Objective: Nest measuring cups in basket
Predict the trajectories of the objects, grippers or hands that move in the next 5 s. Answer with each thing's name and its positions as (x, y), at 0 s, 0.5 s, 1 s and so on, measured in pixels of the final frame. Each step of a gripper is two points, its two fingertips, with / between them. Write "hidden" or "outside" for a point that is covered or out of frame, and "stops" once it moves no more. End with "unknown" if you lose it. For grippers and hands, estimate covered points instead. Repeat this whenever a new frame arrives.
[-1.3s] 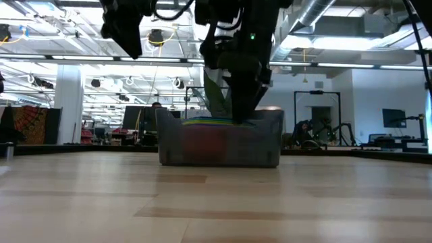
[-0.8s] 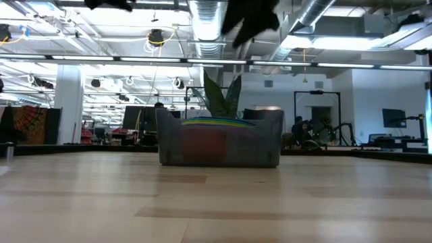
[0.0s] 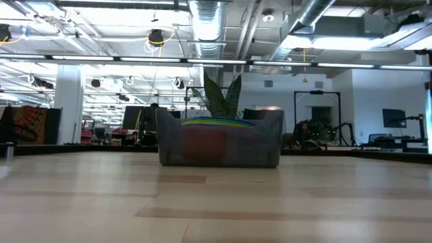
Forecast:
robot's left gripper: outside outside (109, 11)/(109, 11) (102, 28)/(102, 28) (106, 41)/(106, 41) (102, 36)/(102, 36) (101, 41)/(101, 41) (97, 63)/(97, 63) (103, 64)/(103, 64) stops
robot's right gripper: outside outside/(294, 8) outside (350, 22)/(350, 22) (352, 29)/(352, 30) (347, 43)/(347, 44) (351, 52)/(350, 53) (348, 58)/(347, 59) (350, 58)/(345, 62) stops

